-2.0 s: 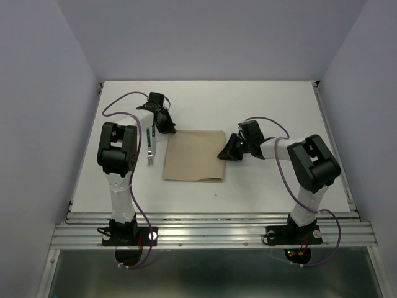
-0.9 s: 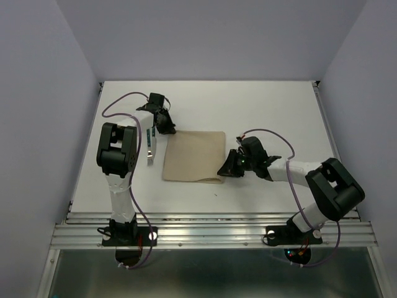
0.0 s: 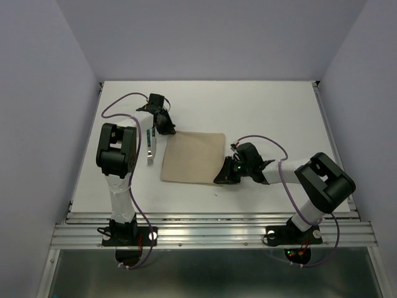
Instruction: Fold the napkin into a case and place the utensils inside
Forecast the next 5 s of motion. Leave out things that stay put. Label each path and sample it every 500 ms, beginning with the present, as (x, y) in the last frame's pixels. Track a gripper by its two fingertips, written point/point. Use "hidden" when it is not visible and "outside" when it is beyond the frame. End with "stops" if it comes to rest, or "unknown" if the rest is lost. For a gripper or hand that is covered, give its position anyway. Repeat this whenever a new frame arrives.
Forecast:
beige cloth napkin: (194, 158) (196, 159) (197, 160) (197, 161) (198, 161) (198, 162) (198, 163) (199, 163) (201, 163) stops
robot's left gripper: (174, 133)/(174, 132) (173, 136)/(174, 136) (174, 137)/(175, 136) (174, 137)/(175, 137) (174, 138)/(175, 138) (173, 139)/(174, 139) (165, 136)/(170, 134) (161, 134)/(167, 132) (160, 135)/(166, 132) (150, 129)/(158, 126) (150, 130)/(159, 126)
robot's right gripper: (215, 181)/(216, 181) (216, 166)/(218, 166) (194, 136)/(196, 137) (196, 137)/(197, 138) (220, 139)/(222, 139) (224, 137)/(226, 137) (210, 162)/(212, 162) (224, 172)/(227, 172) (227, 166)/(230, 166) (179, 185)/(184, 182) (175, 190)/(179, 187)

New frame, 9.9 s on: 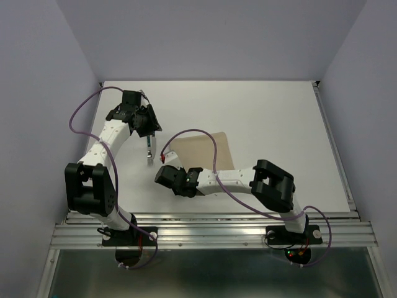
robot's left gripper: (154, 133)/(161, 129) (154, 133)/(161, 129) (154, 133)/(161, 129) (154, 133)/(161, 129) (153, 133)/(161, 129) (153, 133)/(161, 129) (153, 133)/(161, 130) (153, 133)/(161, 130) (162, 135)/(169, 132) (177, 142)/(178, 141) (179, 137)/(180, 137)
robot's right gripper: (178, 184)/(181, 182) (179, 181)/(180, 180) (180, 177)/(180, 177) (197, 146)/(198, 146) (212, 137)/(213, 137) (213, 139)/(214, 140) (214, 135)/(214, 135) (215, 134)/(217, 134) (218, 131)/(225, 132) (213, 151)/(215, 151) (218, 158)/(220, 157)

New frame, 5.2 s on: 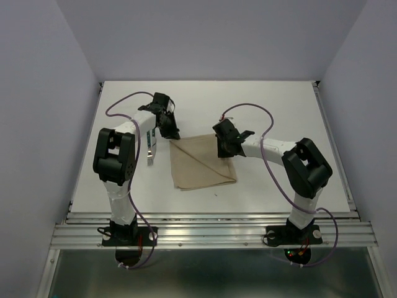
robot's left gripper: (179, 138)/(180, 138) (176, 136)/(177, 136) (181, 144)/(182, 144) (180, 141)/(181, 141) (179, 137)/(180, 137) (177, 143)/(178, 143) (178, 145)/(179, 145) (179, 139)/(180, 139) (174, 141)/(175, 141) (173, 144)/(174, 144) (173, 144)/(174, 144)
robot's right gripper: (221, 154)/(223, 153) (223, 153)/(225, 153) (227, 167)/(230, 167) (229, 165)/(232, 165) (224, 167)/(227, 167) (228, 171)/(231, 172) (229, 169)/(231, 170) (229, 165)/(231, 166) (222, 138)/(226, 138) (217, 134)/(222, 134) (218, 134)/(219, 134)

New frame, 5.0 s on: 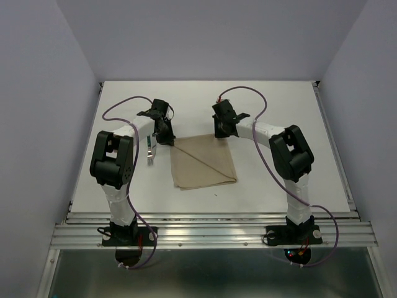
robot's left gripper: (173, 144)/(174, 144) (173, 144)/(173, 144) (174, 142)/(174, 142) (177, 137)/(177, 137) (177, 138)/(177, 138) (172, 128)/(172, 128) (177, 139)/(177, 139) stops

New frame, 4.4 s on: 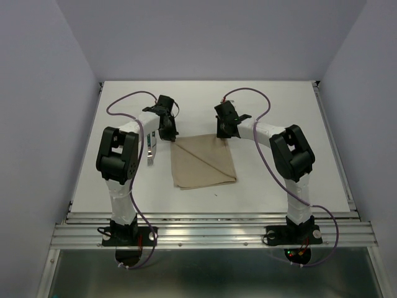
robot's right gripper: (222, 134)/(222, 134) (220, 131)/(228, 131) (198, 146)/(198, 146) (187, 150)/(187, 150) (194, 153)/(194, 153) (205, 159)/(205, 159) (214, 163)/(214, 163) (224, 169)/(224, 169) (229, 169)/(229, 169) (233, 174)/(233, 174) (233, 172)/(233, 172)

